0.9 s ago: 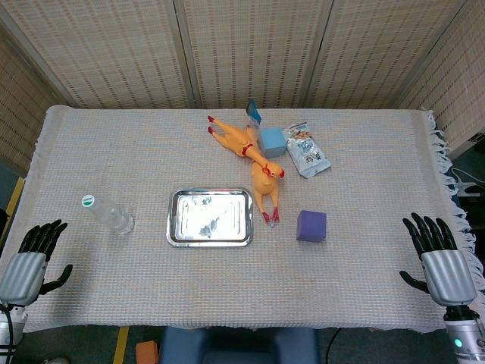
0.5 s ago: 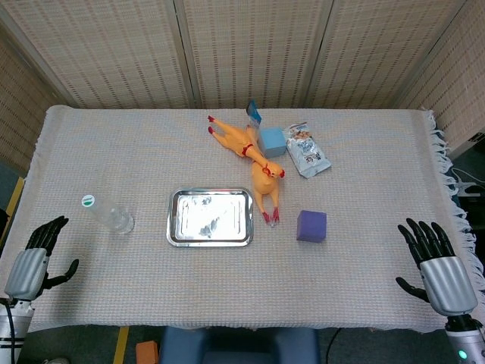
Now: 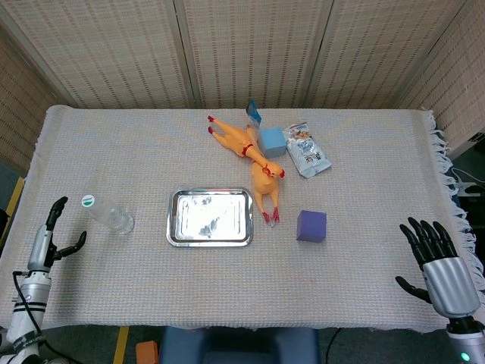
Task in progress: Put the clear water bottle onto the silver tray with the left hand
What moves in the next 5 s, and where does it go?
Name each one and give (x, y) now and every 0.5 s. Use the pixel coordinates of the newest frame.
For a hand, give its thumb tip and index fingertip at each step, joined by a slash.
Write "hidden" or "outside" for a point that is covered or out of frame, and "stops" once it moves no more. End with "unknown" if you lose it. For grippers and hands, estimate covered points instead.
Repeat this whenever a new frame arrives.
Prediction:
clear water bottle: (110, 215) (112, 212) (115, 214) (114, 215) (93, 205) (90, 201) (116, 207) (111, 200) (125, 208) (137, 216) (168, 219)
left robot hand: (84, 233)/(65, 199) (109, 221)/(91, 187) (116, 222)/(106, 194) (119, 222)/(114, 197) (99, 211)/(91, 188) (97, 210)/(91, 187) (121, 216)/(121, 193) (117, 210)/(118, 185) (129, 217)/(131, 194) (140, 225)/(143, 202) (170, 228)/(173, 204)
right robot hand: (396, 278)/(402, 225) (395, 282)/(396, 228) (393, 283)/(394, 229) (391, 284)/(391, 230) (389, 286)/(386, 232) (387, 288)/(383, 234) (387, 289)/(383, 235) (385, 291)/(379, 237) stops

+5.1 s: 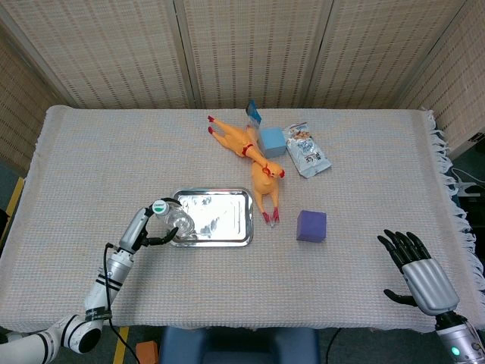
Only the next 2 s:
clear water bottle: (175, 219) (189, 219) (185, 215) stops
left robot hand: (177, 228)/(180, 204) (190, 224)/(193, 200) (189, 224)/(185, 187) (182, 228)/(179, 189) (111, 252)/(111, 212)

